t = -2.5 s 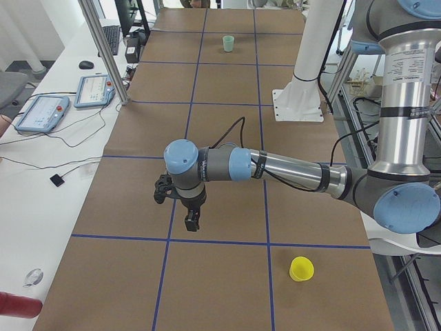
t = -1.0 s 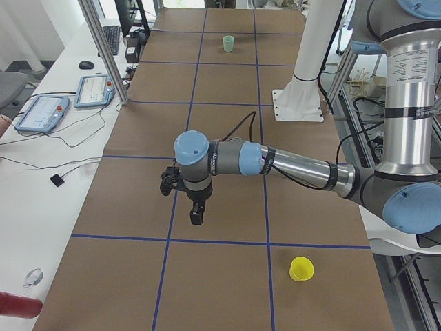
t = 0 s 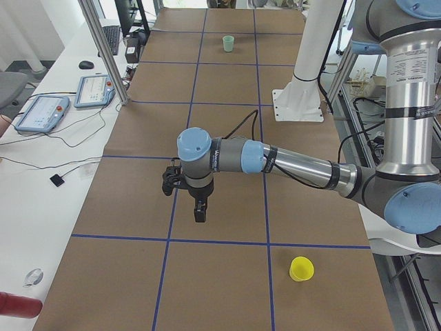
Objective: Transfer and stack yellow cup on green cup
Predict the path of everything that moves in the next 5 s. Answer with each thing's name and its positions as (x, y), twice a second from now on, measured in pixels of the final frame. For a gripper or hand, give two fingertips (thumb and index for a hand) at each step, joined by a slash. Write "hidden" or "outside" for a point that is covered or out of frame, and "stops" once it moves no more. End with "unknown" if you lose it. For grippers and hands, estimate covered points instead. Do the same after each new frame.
robot's left gripper: (202, 219)/(206, 195) (202, 209)/(197, 187) (212, 217)/(201, 199) (225, 234)/(209, 218) (235, 243)/(214, 234) (259, 241)/(236, 239) (278, 239)/(254, 242) (291, 246)/(268, 251) (297, 251)/(275, 257) (303, 257)/(282, 263) (307, 261)/(286, 268)

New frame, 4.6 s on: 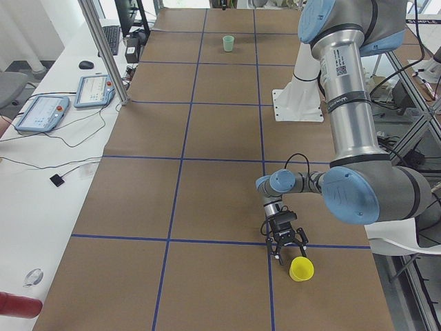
yellow cup: (301, 269) (301, 269) (302, 269) (304, 270) (296, 268) (278, 262) (260, 256) (231, 229) (188, 176) (172, 139) (178, 115)
robot's left gripper: (304, 258)/(283, 265) (308, 263)/(287, 270) (310, 267)/(289, 275) (311, 269)/(292, 276) (314, 276)/(298, 282) (320, 277)/(303, 283) (294, 275)/(275, 276) (233, 238)/(218, 234) (185, 184)/(176, 178) (170, 140)/(166, 134) (170, 110)/(174, 104)

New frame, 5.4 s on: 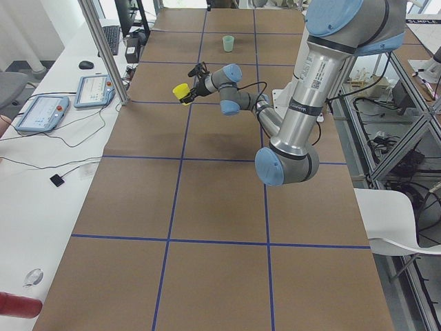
yellow cup: (183, 94) (188, 91) (193, 87) (199, 85) (204, 82) (209, 80) (211, 78) (213, 76) (215, 74) (216, 72) (217, 70)
robot's left gripper: (181, 101)/(188, 94) (184, 95)/(192, 88) (189, 92)/(198, 89) (198, 89)/(209, 86) (203, 86)/(214, 83) (206, 84)/(217, 81) (209, 82)/(220, 79) (209, 81)/(220, 77) (211, 78)/(223, 75) (212, 75)/(223, 72) (212, 74)/(224, 71)
robot's right gripper: (208, 15)/(209, 14) (200, 21)/(202, 19) (198, 23)/(199, 21) (200, 35)/(199, 32) (206, 45)/(202, 43) (212, 52)/(208, 50) (213, 62)/(210, 60) (212, 65)/(210, 63) (213, 66)/(212, 65) (217, 67)/(216, 66) (219, 67)/(219, 66)

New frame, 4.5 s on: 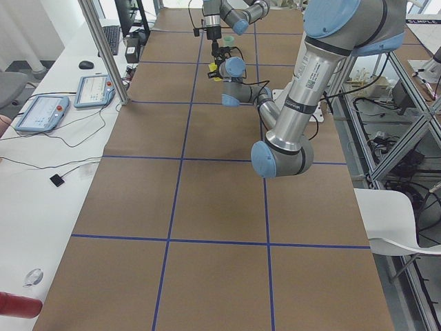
yellow cup: (216, 72) (217, 70) (218, 69) (218, 66) (218, 58) (217, 47) (210, 34) (203, 19) (210, 21) (218, 24) (222, 27)
hand on the left: outside outside outside outside outside outside outside outside outside (362, 86)/(360, 94) (360, 96)/(357, 103)
robot's left gripper: (212, 75)/(223, 72) (212, 74)/(224, 71) (213, 73)/(224, 70) (214, 71)/(225, 68) (214, 62)/(226, 60) (213, 62)/(225, 59) (211, 63)/(225, 60) (207, 68)/(222, 64) (197, 81)/(209, 77) (183, 96)/(193, 91) (178, 107)/(190, 99)
robot's right gripper: (217, 67)/(216, 66) (219, 67)/(219, 66) (220, 67)/(220, 67) (220, 66)/(220, 66) (219, 63)/(219, 63) (218, 52)/(218, 52) (213, 41)/(213, 41) (204, 24)/(205, 24) (208, 24)/(209, 24) (220, 28)/(220, 28) (226, 32)/(226, 32)

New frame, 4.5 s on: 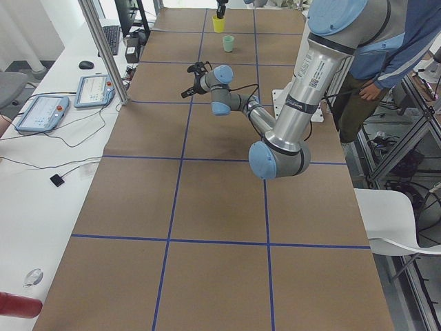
yellow cup: (218, 24) (222, 27) (226, 30) (227, 31) (227, 33) (227, 35) (227, 37) (228, 39) stops
rod tool with green handle: hidden hidden hidden hidden hidden hidden (353, 111) (361, 125) (368, 137) (365, 139) hidden
hand on the left: (362, 85)/(360, 94) (360, 96)/(357, 103) (358, 106)/(355, 112) outside outside outside (356, 114)/(350, 112) (375, 141)/(369, 139) (386, 162)/(380, 160) (374, 156)/(369, 154) outside
hand on the right: outside outside outside outside outside outside (375, 108)/(369, 112) (385, 115)/(376, 122) (391, 124)/(380, 132) (381, 131)/(372, 138) outside
robot's left gripper: (183, 96)/(193, 91) (178, 107)/(190, 98) (178, 111)/(189, 102) (179, 111)/(189, 101) (179, 111)/(190, 101) (179, 110)/(190, 100) (179, 109)/(190, 99) (179, 109)/(190, 99) (174, 118)/(185, 107) (157, 154)/(168, 141) (158, 194)/(170, 177)
robot's right gripper: (219, 28)/(220, 28) (225, 32)/(226, 32) (227, 34)/(227, 34) (228, 34)/(228, 34) (228, 35)/(228, 35) (228, 36)/(228, 35) (228, 36)/(228, 36) (228, 37)/(229, 35) (225, 34)/(228, 29) (220, 26)/(222, 21) (213, 24)/(215, 19)

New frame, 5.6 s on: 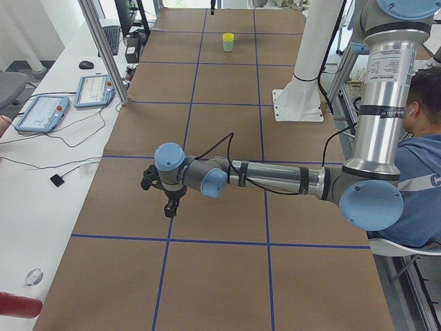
hand on the right: outside outside (369, 142)/(364, 144) outside outside outside outside (361, 132)/(356, 137) outside outside outside
robot's left gripper: (174, 213)/(183, 193) (183, 214)/(190, 193) (195, 213)/(200, 191) (190, 215)/(194, 194) (185, 211)/(191, 190) (181, 216)/(190, 195) (180, 220)/(188, 199) (181, 221)/(190, 199) (182, 220)/(191, 198) (180, 220)/(189, 198) (179, 216)/(188, 195)

